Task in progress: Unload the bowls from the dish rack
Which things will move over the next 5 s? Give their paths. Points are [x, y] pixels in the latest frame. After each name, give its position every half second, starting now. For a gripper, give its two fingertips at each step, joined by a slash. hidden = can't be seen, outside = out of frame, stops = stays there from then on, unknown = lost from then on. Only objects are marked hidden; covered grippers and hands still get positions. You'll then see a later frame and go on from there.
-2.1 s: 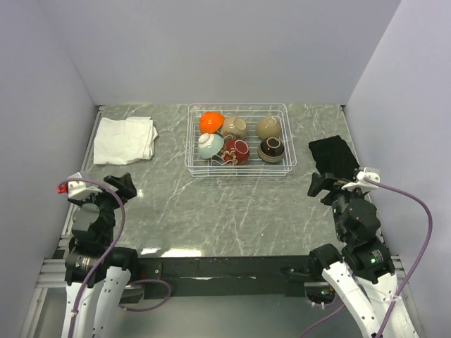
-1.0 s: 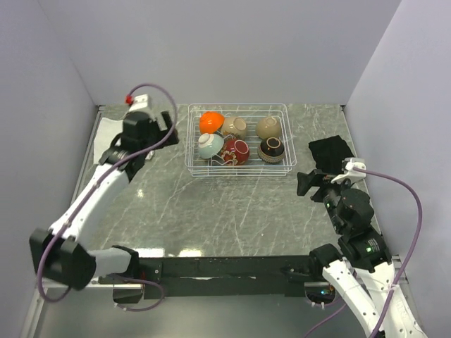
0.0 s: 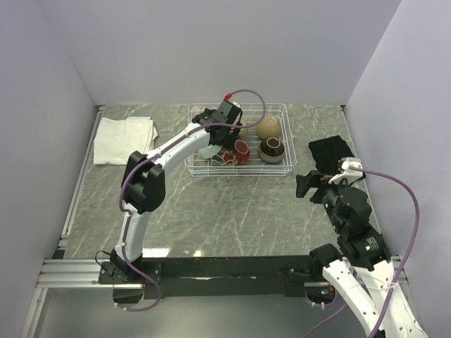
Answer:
pale green bowl: [210, 146] [210, 146] [209, 146] [209, 146] [209, 145] [209, 144] [207, 143] [205, 136] [204, 131] [208, 133] [218, 140]
robot's left gripper: [204, 135]/[225, 144] [203, 135]/[223, 145] [204, 137]/[221, 151] [204, 137]/[221, 151] [204, 139]/[219, 152] [205, 137]/[219, 149] [204, 134]/[218, 144] [200, 129]/[216, 135] [198, 122]/[215, 122] [201, 127]/[217, 125] [208, 135]/[221, 130]
robot's right gripper: [297, 175]/[323, 177] [298, 176]/[324, 178] [298, 177]/[324, 178] [298, 177]/[324, 179] [297, 177]/[323, 179] [297, 177]/[323, 178] [296, 177]/[321, 178] [292, 177]/[317, 178] [281, 174]/[304, 172] [266, 169]/[286, 169] [252, 163]/[269, 168]

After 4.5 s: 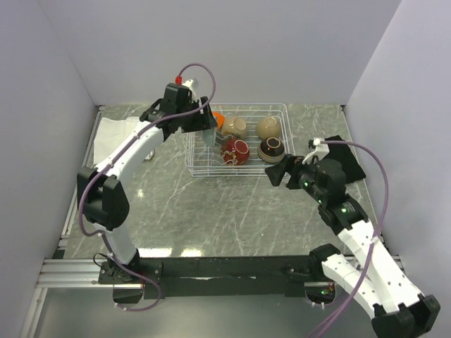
pale green bowl: [208, 133] [218, 140] [227, 146] [234, 152] [254, 161] [298, 179] [308, 189] stops
robot's left gripper: [201, 127]/[217, 125] [208, 135]/[221, 130] [216, 146]/[226, 140] [221, 148]/[231, 142] [208, 148]/[226, 149] [180, 141]/[204, 144] [169, 147]/[193, 151] [168, 150]/[193, 154] [182, 132]/[206, 136] [196, 120]/[216, 132] [205, 114]/[222, 127]
robot's right gripper: [266, 169]/[286, 169] [252, 163]/[269, 168] [236, 150]/[246, 157] [236, 153]/[236, 153] [255, 164]/[255, 164] [310, 192]/[310, 192] [315, 204]/[315, 205] [313, 196]/[324, 211] [319, 174]/[336, 191] [305, 176]/[325, 188] [298, 177]/[318, 187]

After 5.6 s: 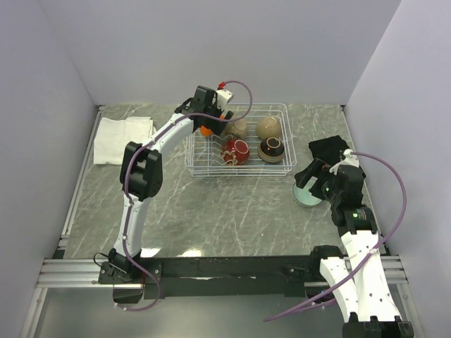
orange bowl with white interior: [211, 123] [211, 123] [207, 123] [205, 123] [205, 124] [213, 134] [218, 141] [220, 146] [233, 152] [264, 164] [307, 182]
robot's left gripper: [206, 116]/[222, 129] [207, 117]/[219, 126] [203, 118]/[216, 126] [199, 115]/[214, 121] [199, 118]/[215, 119] [203, 131]/[217, 130] [207, 142]/[218, 139] [208, 145]/[218, 141] [199, 147]/[215, 143] [168, 143]/[191, 143] [152, 155]/[178, 157]
robot's right gripper: [296, 175]/[316, 184] [296, 175]/[316, 184] [295, 174]/[315, 183] [291, 173]/[310, 181] [275, 166]/[290, 173] [253, 157]/[265, 166] [232, 145]/[241, 153] [226, 149]/[227, 150] [236, 154]/[236, 154] [279, 168]/[279, 168] [322, 192]/[322, 192]

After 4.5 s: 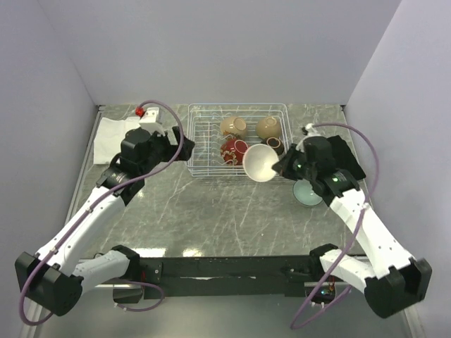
orange bowl with white interior: [261, 163] [304, 181] [310, 187] [309, 191] [309, 191] [309, 191] hidden hidden [309, 191] stops
robot's left gripper: [170, 142]/[193, 143] [153, 155]/[178, 157] [152, 150]/[178, 153] [152, 151]/[178, 155] [154, 152]/[180, 155] [149, 159]/[174, 158] [138, 166]/[164, 163] stops
robot's right gripper: [275, 167]/[275, 167] [321, 191]/[321, 191] [324, 202]/[324, 202] [316, 194]/[329, 207] [305, 165]/[327, 177] [251, 148]/[276, 147] [216, 150]/[238, 141] [221, 156]/[241, 146] [222, 157]/[240, 145] [217, 152]/[237, 141] [217, 142]/[239, 136]

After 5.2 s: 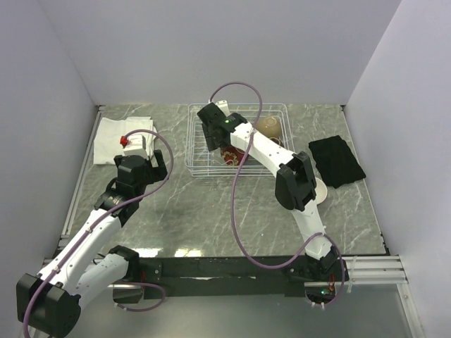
red floral bowl with cream interior: [235, 152] [235, 152] [235, 152] [237, 152] [239, 152] [240, 151] [242, 151] hidden [247, 146] stops
robot's right gripper: [218, 146]/[240, 141] [221, 151]/[242, 145] [221, 152]/[242, 145] [222, 152]/[242, 145] [225, 154]/[244, 146] [227, 154]/[245, 146] [229, 153]/[247, 145] [244, 152]/[250, 149] [253, 151]/[268, 149] [253, 151]/[265, 155] [252, 157]/[257, 160]

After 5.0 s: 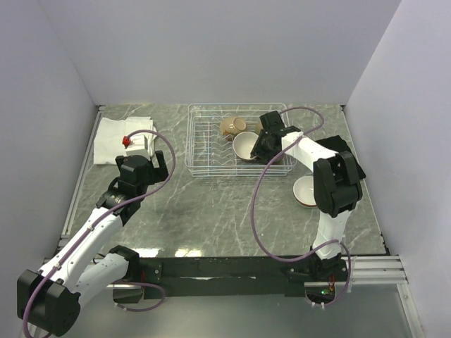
red floral bowl with cream interior: [247, 146] [249, 145] [254, 143] [254, 178] [251, 210] [247, 208] [247, 205] stops
robot's left gripper: [139, 168]/[164, 165] [138, 168]/[164, 165] [139, 169]/[164, 166] [140, 171]/[165, 168] [139, 171]/[164, 168] [143, 172]/[168, 169] [164, 149]/[187, 144] [202, 126]/[223, 122] [219, 123]/[239, 119] [220, 130]/[239, 126] [215, 127]/[234, 122]
robot's right gripper: [252, 157]/[257, 160] [259, 155]/[260, 156] [266, 145]/[268, 146] [262, 180]/[263, 180] [262, 216]/[263, 216] [260, 210]/[262, 209] [254, 190]/[274, 190] [260, 181]/[283, 180] stops

